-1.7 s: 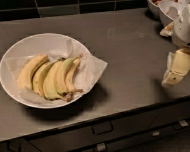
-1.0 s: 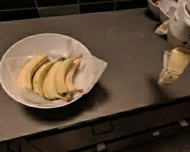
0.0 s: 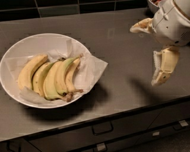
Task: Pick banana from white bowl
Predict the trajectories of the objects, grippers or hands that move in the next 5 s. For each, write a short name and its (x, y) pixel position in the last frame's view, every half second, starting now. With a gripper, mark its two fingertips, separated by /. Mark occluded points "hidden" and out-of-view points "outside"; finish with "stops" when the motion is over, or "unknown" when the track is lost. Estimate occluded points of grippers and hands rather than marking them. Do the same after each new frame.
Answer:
robot gripper: (130, 30)/(153, 85) (121, 30)/(147, 84) (91, 36)/(128, 85) (63, 42)/(110, 85) (59, 39)/(105, 81) (56, 39)/(99, 77) (55, 40)/(95, 75) (53, 41)/(92, 75) (48, 41)/(87, 73) (46, 44)/(82, 73) (51, 53)/(76, 74)

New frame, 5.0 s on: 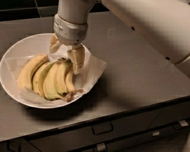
robot gripper: (51, 53)/(76, 74) (52, 55)/(76, 75) (52, 57)/(75, 74) (53, 58)/(73, 73) (53, 58)/(71, 72) (56, 59)/(73, 72) (59, 61)/(74, 73) (59, 62)/(73, 72) (59, 63)/(72, 73) (60, 64)/(69, 70) (62, 64)/(70, 70)

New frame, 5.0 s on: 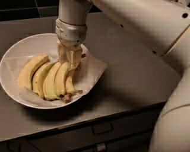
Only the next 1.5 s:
yellow-green banana: (63, 75) (64, 74) (66, 72) (67, 71)
robot gripper: (62, 64)/(70, 70) (64, 60)/(72, 68) (65, 56)/(74, 65) (66, 54)/(75, 63)

